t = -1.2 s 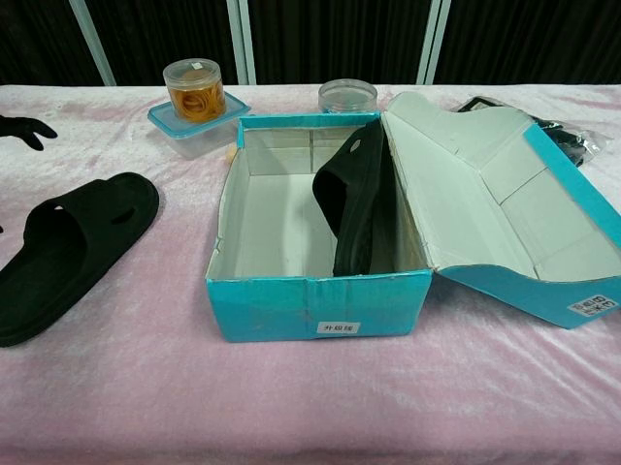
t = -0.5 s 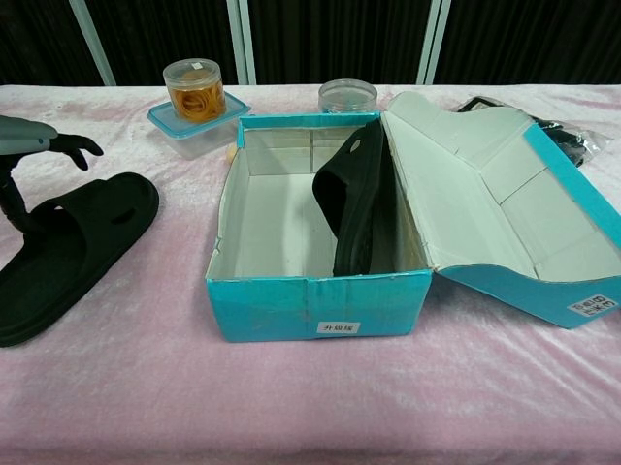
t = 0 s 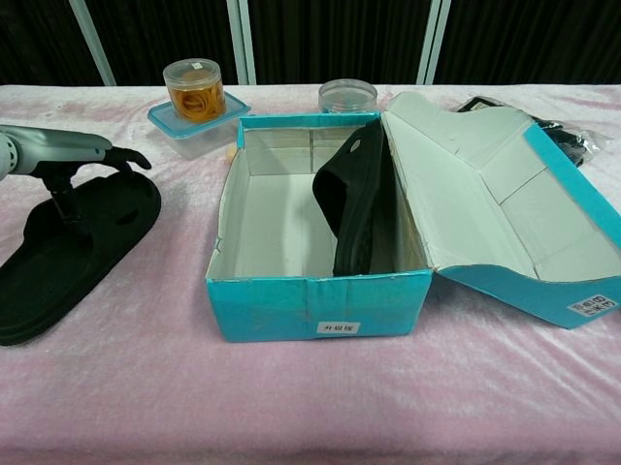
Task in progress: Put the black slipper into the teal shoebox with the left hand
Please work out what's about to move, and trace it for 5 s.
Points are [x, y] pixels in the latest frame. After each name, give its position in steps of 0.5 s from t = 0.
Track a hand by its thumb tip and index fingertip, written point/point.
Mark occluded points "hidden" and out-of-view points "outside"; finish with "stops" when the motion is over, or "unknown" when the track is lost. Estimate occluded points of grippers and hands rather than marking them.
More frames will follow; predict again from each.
black slipper: [74, 254] [88, 266] [94, 269] [127, 242] [143, 197] [199, 121] [258, 133] [283, 172] [282, 199] [277, 204] [276, 201]
left robot hand: [89, 238]/[150, 168] [111, 242]/[169, 173] [113, 240]/[171, 171] [124, 200]/[169, 136] [134, 151]/[173, 83] [180, 74]/[201, 26] [232, 98]/[261, 4] [261, 146]/[295, 35] [264, 185]/[299, 83] [260, 191]/[292, 89] [248, 168]/[270, 66]

